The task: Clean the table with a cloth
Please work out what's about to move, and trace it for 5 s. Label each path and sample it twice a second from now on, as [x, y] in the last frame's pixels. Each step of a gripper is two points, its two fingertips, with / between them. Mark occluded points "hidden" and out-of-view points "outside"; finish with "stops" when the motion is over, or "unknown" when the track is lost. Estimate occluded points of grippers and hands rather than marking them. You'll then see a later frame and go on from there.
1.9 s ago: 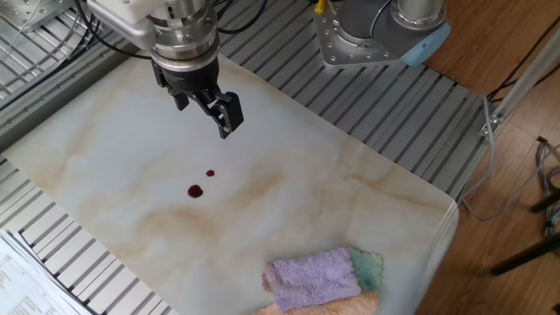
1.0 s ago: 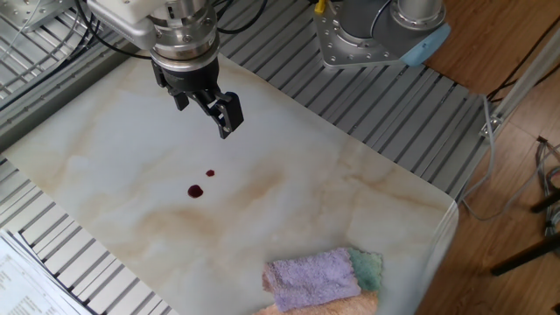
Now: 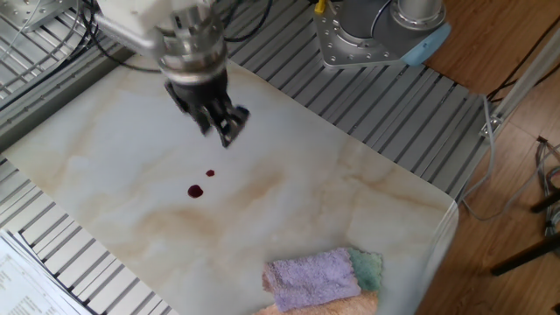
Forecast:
gripper: [227, 141]/[210, 132] [240, 159]/[220, 150] [244, 171]/[224, 161] [257, 183]/[240, 173] [269, 213]/[249, 200] [287, 233]/[255, 211] [294, 259]/[264, 234] [297, 271]/[270, 243] [291, 270]/[266, 240] [288, 263]/[265, 235] [301, 291]/[278, 261]

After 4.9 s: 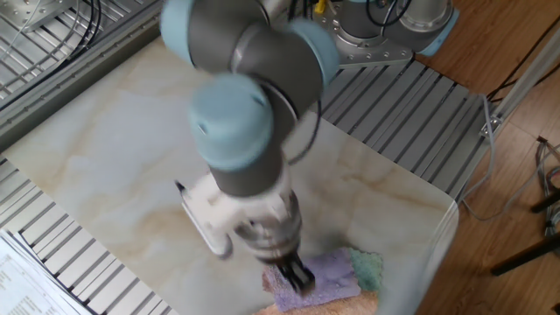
purple cloth: [312, 278] [312, 278] [311, 277] [307, 275] [301, 273] [295, 262] [292, 258] [270, 245] [258, 233] [246, 221] [237, 216]
gripper: [299, 284]/[276, 254] [311, 302]/[286, 271] [311, 297]/[286, 267] [301, 287]/[289, 273] [286, 278]/[285, 278] [280, 267]/[280, 267] [283, 264]/[282, 263] [257, 250]/[256, 250] [246, 240]/[245, 239] [234, 228]/[233, 228] [221, 218]/[220, 218]

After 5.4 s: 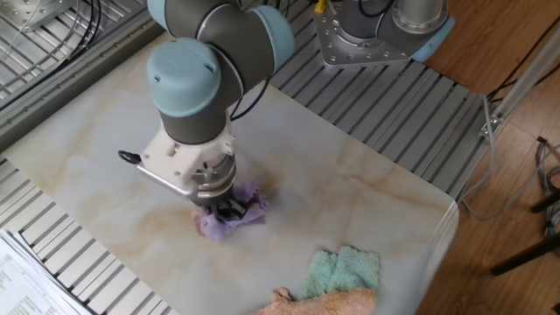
purple cloth: [230, 211] [216, 198] [212, 190] [202, 177] [194, 167] [187, 155] [189, 154] [197, 158] [200, 159] [202, 160] [204, 162]
gripper: [219, 217]/[219, 217] [201, 202]/[200, 202] [190, 190]/[189, 189] [186, 183]/[185, 182] [178, 171]/[178, 171] [171, 161]/[171, 161] [176, 161]/[175, 161] [210, 169]/[169, 154] [214, 171]/[173, 159] [209, 171]/[184, 163] [203, 175]/[195, 173]

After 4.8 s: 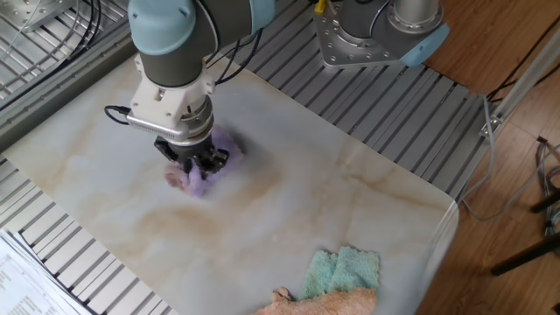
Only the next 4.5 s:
gripper: [201, 175]/[196, 173] [199, 171]/[198, 171] [220, 174]/[180, 162] [219, 162]/[186, 154] [216, 160]/[203, 157] [220, 158]/[205, 153] [237, 143]/[217, 137] [238, 146]/[233, 144] [230, 123]/[229, 123] [208, 110]/[207, 109]

